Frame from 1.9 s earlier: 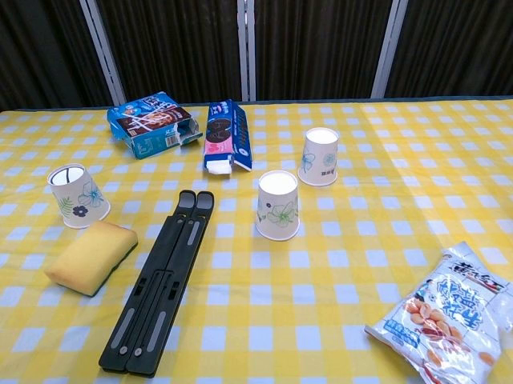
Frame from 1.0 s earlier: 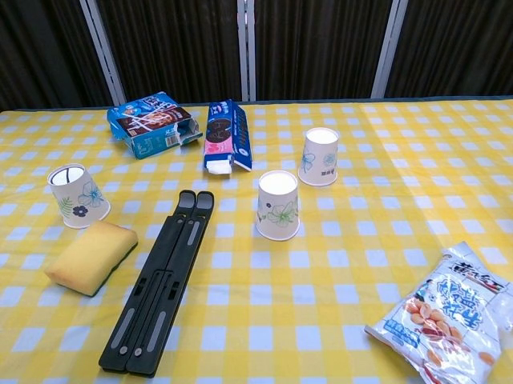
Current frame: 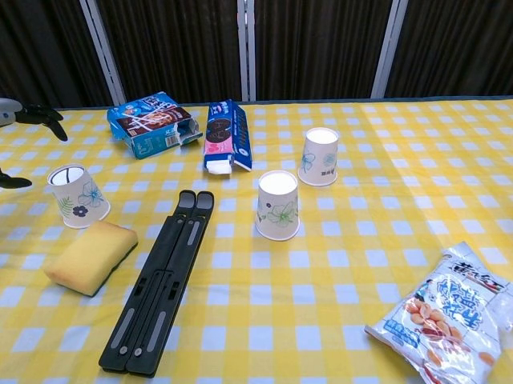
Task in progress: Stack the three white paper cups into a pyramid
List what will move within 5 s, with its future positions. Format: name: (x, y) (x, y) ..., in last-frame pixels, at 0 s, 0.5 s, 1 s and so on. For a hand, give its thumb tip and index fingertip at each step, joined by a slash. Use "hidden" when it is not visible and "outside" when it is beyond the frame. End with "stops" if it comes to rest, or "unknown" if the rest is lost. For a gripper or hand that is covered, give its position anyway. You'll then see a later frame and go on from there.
white paper cup with blue flower and black line on its base: (79, 197) (79, 197) (70, 198) (114, 164) (200, 168) (226, 191) (236, 204) stops
left robot hand: (30, 183)/(65, 139) (59, 194)/(83, 164) (53, 194)/(74, 168) (94, 163)/(118, 134) (182, 166)/(207, 138) (212, 190)/(235, 162) (217, 203)/(252, 152) (151, 190)/(189, 115) outside outside outside

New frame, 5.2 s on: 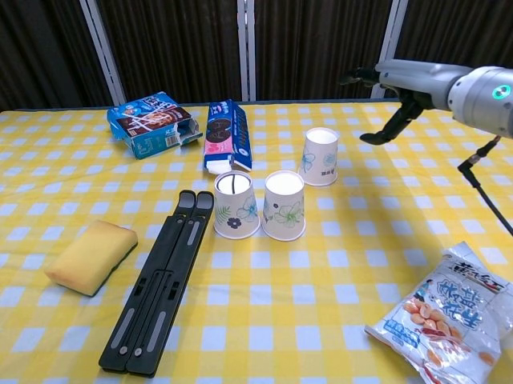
white paper cup with blue flower and black lettering: (319, 157) (319, 157) (319, 157) (319, 157) (321, 157) (317, 148) (285, 129) (247, 127) (242, 149) (251, 150) (259, 161)
right robot hand: (362, 138)/(341, 82) (329, 149)/(309, 105) (319, 155)/(302, 120) (320, 154)/(305, 131) (325, 153)/(310, 132) (322, 144)/(307, 120) (292, 125)/(275, 96) (254, 123)/(234, 90) (247, 146)/(224, 113) (255, 147)/(234, 114) (264, 158)/(240, 126)

